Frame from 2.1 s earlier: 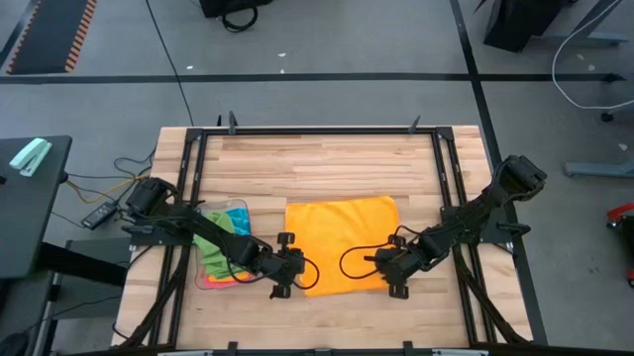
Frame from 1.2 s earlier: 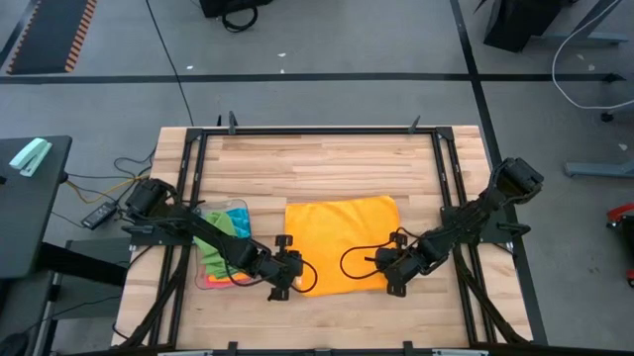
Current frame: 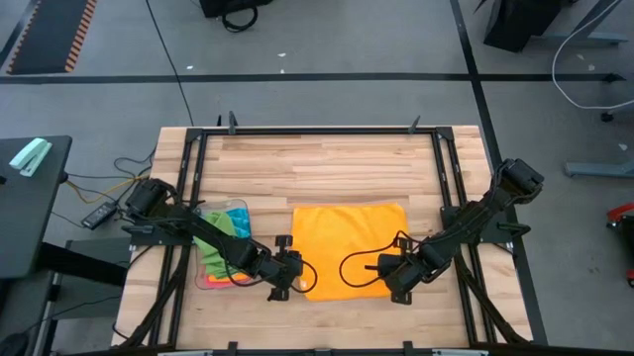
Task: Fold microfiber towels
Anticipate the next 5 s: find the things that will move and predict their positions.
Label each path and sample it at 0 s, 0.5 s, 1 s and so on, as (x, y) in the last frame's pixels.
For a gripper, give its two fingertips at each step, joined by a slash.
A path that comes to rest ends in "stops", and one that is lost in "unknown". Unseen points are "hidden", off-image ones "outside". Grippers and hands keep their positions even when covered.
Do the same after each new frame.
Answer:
orange microfiber towel: (351, 251) (351, 251) (351, 251) (351, 251) (351, 251) (347, 252) (344, 252) (342, 254) (341, 255) stops
robot's right gripper: (389, 276)/(389, 273) (387, 279)/(388, 272) (387, 282)/(388, 274) (388, 281)/(388, 276) (392, 281)/(392, 278) (386, 284)/(386, 281) (375, 286)/(375, 283) (376, 283)/(377, 281) (376, 285)/(376, 285) (369, 295)/(369, 295) (357, 288)/(357, 287)

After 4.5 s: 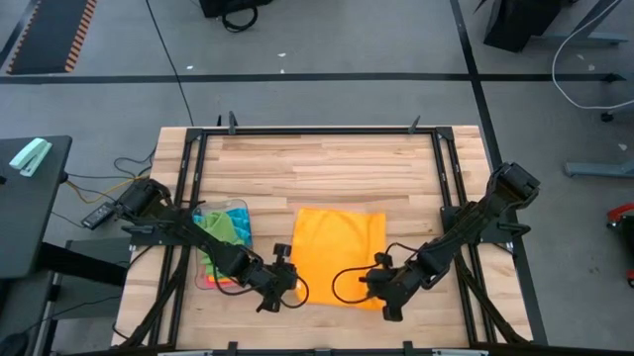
orange microfiber towel: (340, 257) (337, 258) (334, 259) (332, 260) (332, 260) (332, 260) (332, 260) (332, 260) (335, 260) (354, 246) (362, 239)
robot's right gripper: (369, 295)/(369, 295) (357, 288)/(357, 287) (342, 294)/(342, 294) (338, 303)/(338, 302) (345, 301)/(343, 291) (348, 235)/(351, 226) (351, 208)/(355, 201) (356, 232)/(357, 226) (375, 242)/(374, 241) (400, 226)/(399, 221) (394, 213)/(392, 202)

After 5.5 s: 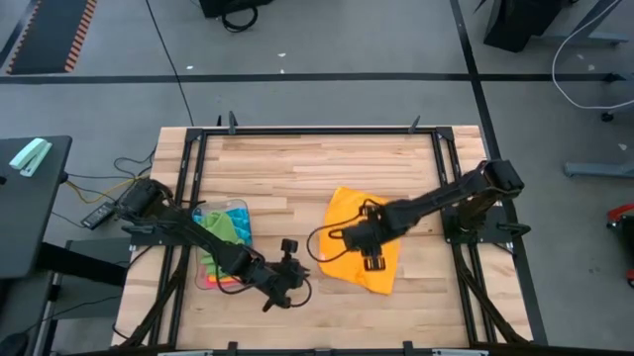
orange microfiber towel: (362, 239) (362, 239) (351, 246) (350, 242) (351, 244) (356, 251) (362, 259) (355, 267) (348, 274) stops
robot's left gripper: (309, 270)/(308, 274) (324, 254)/(324, 257) (322, 292)/(321, 294) (324, 292)/(324, 293) (320, 247)/(320, 248) (325, 268)/(325, 268) (321, 261)/(321, 262) (314, 291)/(314, 292) (318, 271)/(317, 274) (310, 248)/(307, 258) (310, 242)/(307, 250)
robot's right gripper: (364, 248)/(363, 236) (373, 286)/(372, 274) (387, 279)/(386, 268) (404, 249)/(401, 238) (367, 262)/(367, 250) (368, 273)/(367, 261) (370, 290)/(370, 278) (384, 285)/(384, 274) (389, 275)/(388, 263) (397, 276)/(394, 265) (396, 269)/(394, 261)

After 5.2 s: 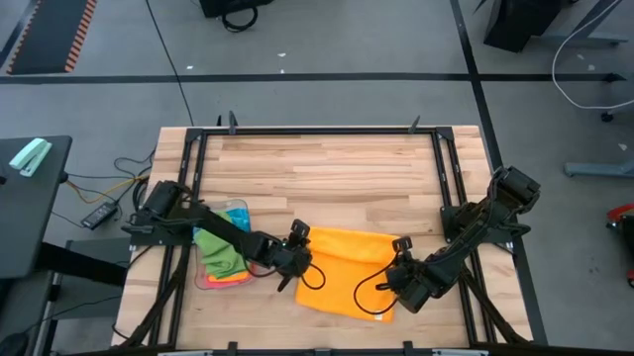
orange microfiber towel: (348, 273) (348, 273) (348, 269) (342, 251) (336, 233) (333, 222) stops
robot's left gripper: (310, 241)/(307, 247) (313, 239)/(313, 240) (320, 212)/(320, 213) (323, 170)/(323, 171) (312, 169)/(312, 170) (307, 162)/(307, 170) (311, 172)/(310, 180) stops
robot's right gripper: (395, 269)/(393, 263) (395, 264)/(395, 261) (395, 236)/(394, 233) (398, 189)/(398, 186) (376, 205)/(375, 199) (374, 221)/(372, 210) (373, 225)/(372, 215) (376, 224)/(374, 216) (372, 223)/(371, 217) stops

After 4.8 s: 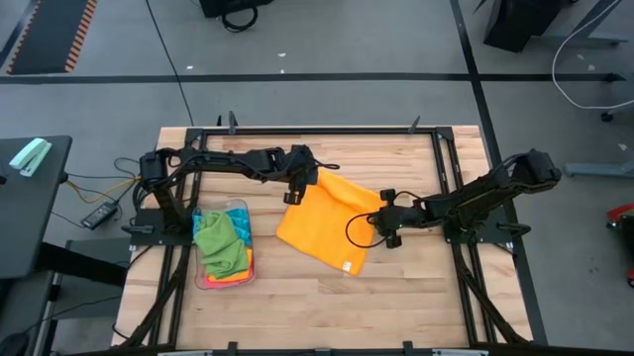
orange microfiber towel: (333, 222) (333, 222) (333, 222) (332, 222) (332, 222) (332, 222) (331, 224) (330, 231) stops
robot's left gripper: (310, 173)/(309, 181) (309, 178)/(307, 187) (309, 173)/(306, 184) (311, 173)/(308, 181) (309, 178)/(309, 180) (307, 182)/(307, 182) (301, 183)/(301, 184) (294, 204)/(294, 206) (290, 213)/(290, 215) (287, 223)/(287, 225) (284, 228)/(283, 229)
robot's right gripper: (372, 219)/(372, 217) (370, 215)/(370, 215) (363, 207)/(363, 207) (363, 208)/(363, 208) (363, 209)/(363, 209) (366, 212)/(366, 212) (366, 214)/(366, 214) (366, 240)/(366, 240) (363, 254)/(362, 254) (360, 265)/(360, 265) (356, 277)/(356, 277)

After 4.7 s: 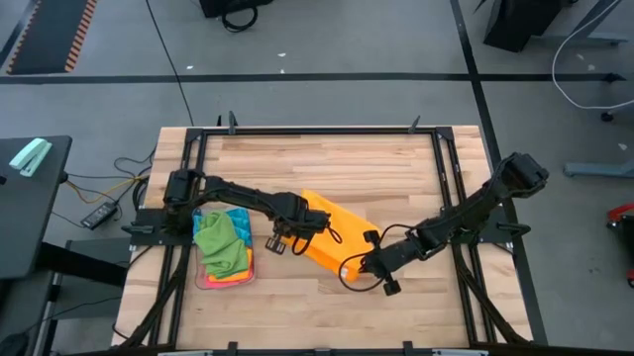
robot's left gripper: (286, 226)/(286, 227) (281, 228)/(280, 228) (275, 230)/(274, 231) (276, 230)/(275, 232) (272, 229)/(270, 234) (285, 231)/(283, 235) (322, 249)/(319, 257) (344, 268)/(341, 281) (358, 275)/(357, 289) (356, 272)/(356, 283) (354, 284)/(353, 295)
robot's right gripper: (359, 271)/(359, 271) (350, 279)/(350, 279) (351, 279)/(351, 278) (353, 282)/(352, 279) (365, 282)/(362, 273) (364, 272)/(360, 262) (373, 257)/(370, 248) (376, 254)/(373, 245) (381, 255)/(379, 246) (384, 259)/(382, 250) (383, 260)/(380, 251)

